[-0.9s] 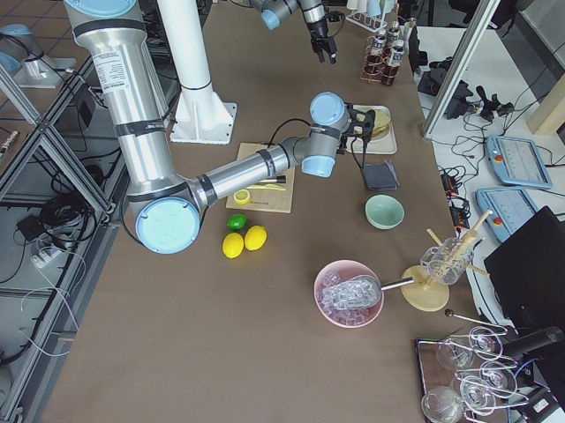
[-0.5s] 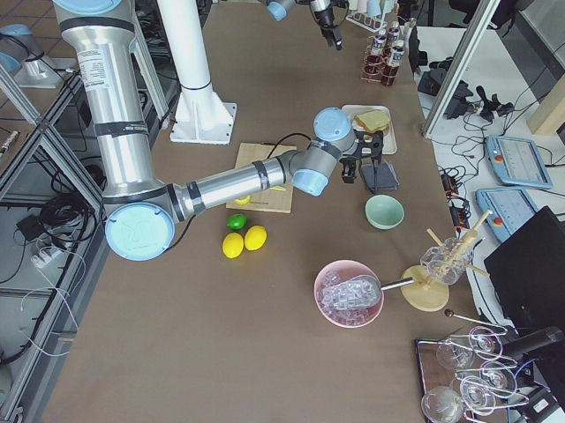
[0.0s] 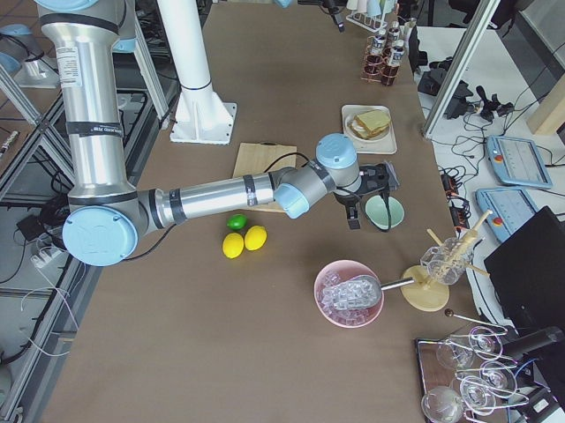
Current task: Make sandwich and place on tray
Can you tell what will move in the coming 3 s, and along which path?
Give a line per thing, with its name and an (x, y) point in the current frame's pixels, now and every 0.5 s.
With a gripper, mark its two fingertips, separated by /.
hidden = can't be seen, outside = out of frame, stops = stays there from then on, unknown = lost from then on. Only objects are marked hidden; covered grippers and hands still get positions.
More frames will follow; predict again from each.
robot's left gripper: (335, 25)/(340, 32) (331, 1)/(332, 11) outside outside outside stops
robot's right gripper: (353, 197)/(356, 223) (341, 239)/(349, 267) (323, 269)/(334, 300) (301, 293)/(309, 327) (288, 300)/(292, 335) (300, 292)/(303, 327) (303, 294)/(305, 329)

